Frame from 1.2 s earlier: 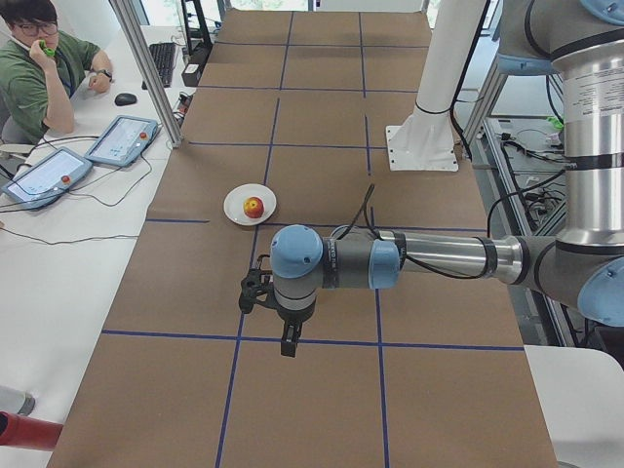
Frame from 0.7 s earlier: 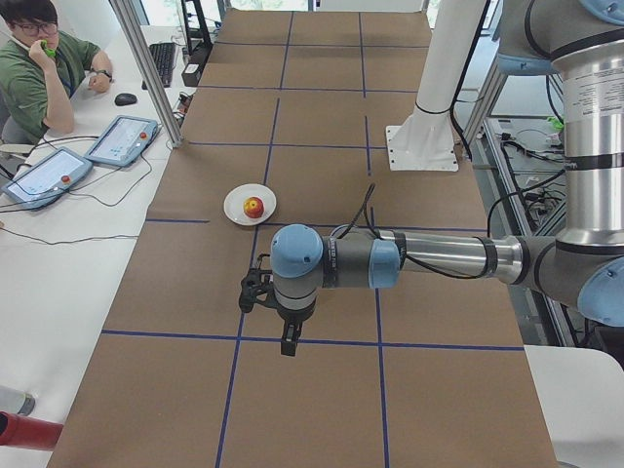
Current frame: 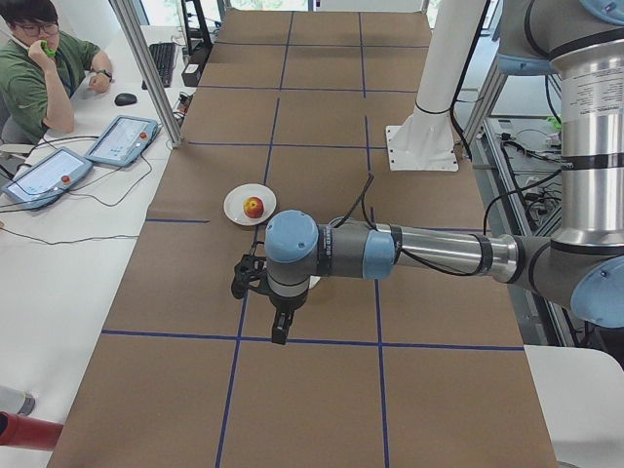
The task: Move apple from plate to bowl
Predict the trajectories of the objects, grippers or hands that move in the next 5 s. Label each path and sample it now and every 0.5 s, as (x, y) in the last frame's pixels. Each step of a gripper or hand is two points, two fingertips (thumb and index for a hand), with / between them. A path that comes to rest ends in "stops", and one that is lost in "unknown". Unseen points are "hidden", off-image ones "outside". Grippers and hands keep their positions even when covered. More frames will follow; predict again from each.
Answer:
red and yellow apple: (253, 208) (253, 208) (253, 208) (253, 208) (253, 208) (252, 206) (250, 204) (250, 206) (266, 225) (281, 245) (295, 262)
black robot gripper: (278, 343)/(281, 334) (262, 289)/(265, 280) (247, 236)/(249, 226) (244, 212)/(246, 202) (251, 215)/(253, 204) (252, 216)/(254, 204) (248, 215)/(251, 203) (248, 217)/(251, 205) (266, 237)/(268, 225) (284, 257)/(286, 244) (300, 275)/(301, 262)

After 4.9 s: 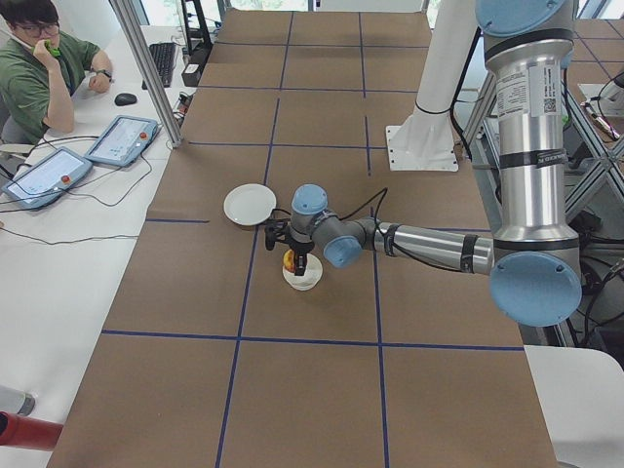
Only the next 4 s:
red and yellow apple: (294, 261) (299, 266) (303, 272) (305, 274) (305, 274) (305, 274) hidden hidden hidden
black robot gripper: (299, 275)/(300, 261) (302, 279)/(303, 266) (305, 283)/(306, 270) (292, 294)/(294, 282) (279, 319)/(281, 308) (283, 342)/(285, 332) (285, 340)/(287, 330) stops
human hand on the left: (46, 42)/(51, 45) (46, 42)/(51, 45) (46, 42)/(51, 45) (46, 42)/(51, 45) (46, 42)/(51, 45) (46, 42)/(50, 45) (45, 42)/(49, 45) (44, 42)/(48, 46) (28, 41)/(33, 45)

